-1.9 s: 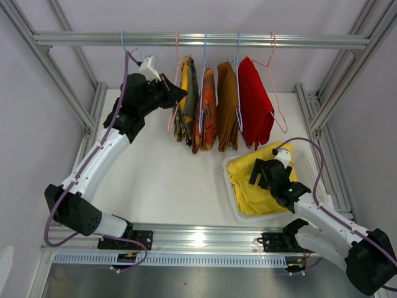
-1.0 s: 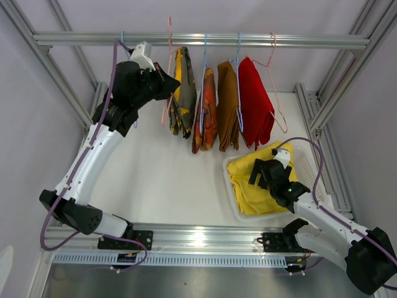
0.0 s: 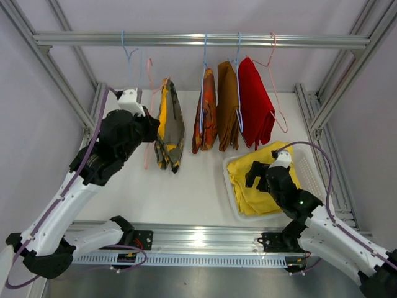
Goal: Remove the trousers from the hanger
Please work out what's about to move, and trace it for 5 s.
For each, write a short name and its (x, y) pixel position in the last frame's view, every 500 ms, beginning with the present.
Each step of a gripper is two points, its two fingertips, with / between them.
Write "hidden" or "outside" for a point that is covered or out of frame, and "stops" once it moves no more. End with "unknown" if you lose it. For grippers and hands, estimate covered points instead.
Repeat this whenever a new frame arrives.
pink wire hanger: (153, 112) (143, 120) (142, 125) stops
robot's left gripper: (158, 121)/(158, 121) (147, 128)/(147, 128) (145, 133)/(145, 133) stops
robot's right gripper: (246, 175)/(267, 177) (203, 174)/(225, 165) (173, 174)/(194, 162) (162, 167)/(183, 155) (156, 153)/(177, 142) (151, 149)/(171, 138) (150, 151)/(170, 140) (154, 149)/(174, 138) (152, 144)/(172, 134) (151, 142)/(170, 133) (158, 138)/(160, 137)

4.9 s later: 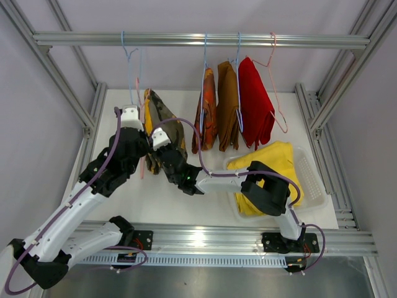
yellow camouflage trousers: (163, 133) (164, 133) (168, 135) (171, 138) (168, 143) (170, 143) (172, 141) (177, 134) (182, 129) (186, 128) (184, 136)
pink wire hanger: (143, 127) (145, 126) (148, 125) (150, 124) (147, 121) (155, 121) (159, 120) (164, 117) (169, 112) (174, 114) (171, 126)
robot's left gripper: (146, 133)/(146, 133) (147, 133)/(147, 133) (149, 132)/(149, 132) (151, 131)/(151, 131) (144, 130)/(144, 130) (152, 131)/(152, 131) (155, 129)/(155, 129) (158, 127)/(158, 127) (162, 123)/(162, 123) (170, 121)/(170, 121) (162, 144)/(162, 144)
robot's right gripper: (156, 139)/(163, 135) (158, 138)/(159, 138) (164, 139)/(165, 138) (169, 141)/(170, 140) (168, 142)/(169, 141) (168, 136)/(169, 135) (165, 126)/(166, 125) (169, 124)/(171, 123) (175, 120)/(176, 119) (183, 116)/(184, 115) (182, 118)/(183, 117)

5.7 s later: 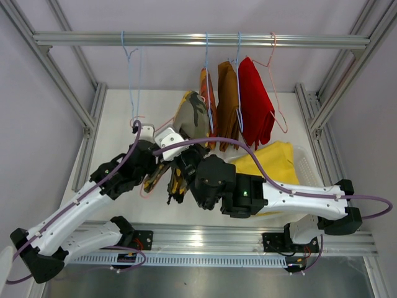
yellow camouflage trousers: (182, 148) (189, 144) (200, 146) (220, 159) (239, 170) (252, 174) (265, 178) (272, 181) (275, 182) stops
pink wire hanger: (166, 145) (162, 148) (159, 151) stops
robot's left gripper: (151, 158)/(151, 158) (153, 163)/(153, 163) (148, 168)/(148, 168) (143, 166)/(143, 166) stops
robot's right gripper: (178, 129)/(180, 128) (186, 114)/(187, 113) (197, 124)/(199, 123) (224, 155)/(225, 154) (264, 158)/(265, 157) (294, 158)/(295, 158) (297, 156)/(322, 161) (256, 154)/(286, 150) (270, 165)/(291, 169) (272, 168)/(292, 180) (261, 167)/(283, 175)

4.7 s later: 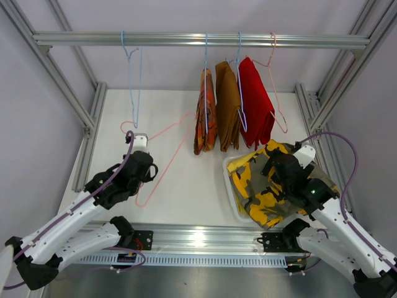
yellow camouflage trousers: (279, 183) (276, 182) (273, 181) (243, 183) (230, 187) stops
pink wire hanger: (158, 151) (157, 151) (156, 151) (153, 150) (150, 150) (147, 147) (144, 144) (143, 141) (144, 139) (142, 139) (140, 138)
white plastic basket: (275, 181) (271, 181) (267, 181) (236, 184) (224, 188) stops
folded plain yellow garment: (264, 179) (260, 179) (256, 179) (226, 181) (213, 184) stops
robot's left gripper: (146, 166)/(146, 166) (145, 166)/(145, 166) (145, 166)/(145, 166) (141, 165)/(141, 165) (140, 165)/(140, 165) (140, 165)/(140, 165) (137, 161)/(137, 161) (136, 160)/(136, 160) (135, 160)/(135, 160) (131, 159)/(131, 159) (130, 158)/(130, 158)
robot's right gripper: (268, 166)/(289, 175) (261, 171)/(273, 175) (256, 187)/(256, 187) (220, 188)/(220, 188) (207, 195)/(210, 195) (199, 181)/(209, 180) (191, 180)/(198, 178) (165, 167)/(174, 166) (151, 162)/(159, 160) (155, 167)/(163, 165) (159, 166)/(167, 164)

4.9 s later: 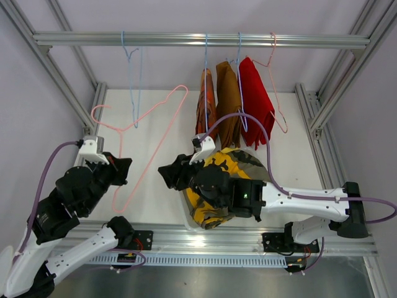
pink wire hanger: (140, 139) (140, 138) (141, 138) (142, 139) (141, 144) (146, 146) (146, 146) (147, 146) (148, 147) (149, 145) (147, 139)
robot's left gripper: (131, 158)/(131, 158) (132, 159)/(132, 159) (136, 161)/(136, 161) (139, 165)/(139, 165) (144, 169)/(144, 169) (153, 171)/(153, 171) (154, 170)/(154, 170) (155, 169)/(155, 169) (154, 165)/(154, 165) (148, 159)/(148, 159) (149, 149)/(149, 149)
robot's right gripper: (160, 168)/(168, 165) (152, 165)/(160, 163) (149, 162)/(156, 160) (151, 156)/(152, 156) (146, 157)/(147, 157) (143, 159)/(143, 159) (144, 159)/(145, 159) (145, 159)/(146, 159) (144, 163)/(152, 163) (153, 163)/(172, 162) (182, 150)/(201, 148)

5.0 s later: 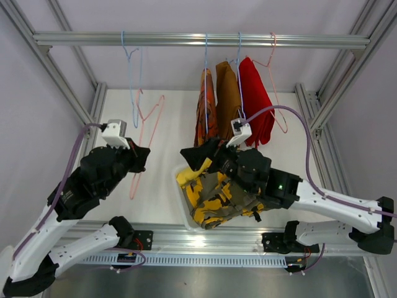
pink wire hanger: (147, 138) (157, 100) (161, 76) (159, 73) (164, 80) (169, 78) stops
robot's left gripper: (149, 149)/(149, 149) (161, 108)/(161, 108) (166, 85)/(166, 85) (164, 86)/(164, 86) (168, 94)/(168, 94) (153, 104)/(167, 103) (144, 110)/(168, 110) (162, 126)/(185, 131) (168, 176)/(189, 180) (188, 188)/(195, 189) (188, 187)/(193, 187)
robot's right gripper: (182, 150)/(201, 148) (196, 162)/(218, 153) (221, 151)/(244, 143) (236, 149)/(259, 143) (236, 153)/(259, 148) (235, 156)/(258, 150) (234, 116)/(264, 110) (275, 74)/(308, 76) (288, 89)/(321, 93) (278, 106)/(310, 108) (280, 110)/(311, 112)

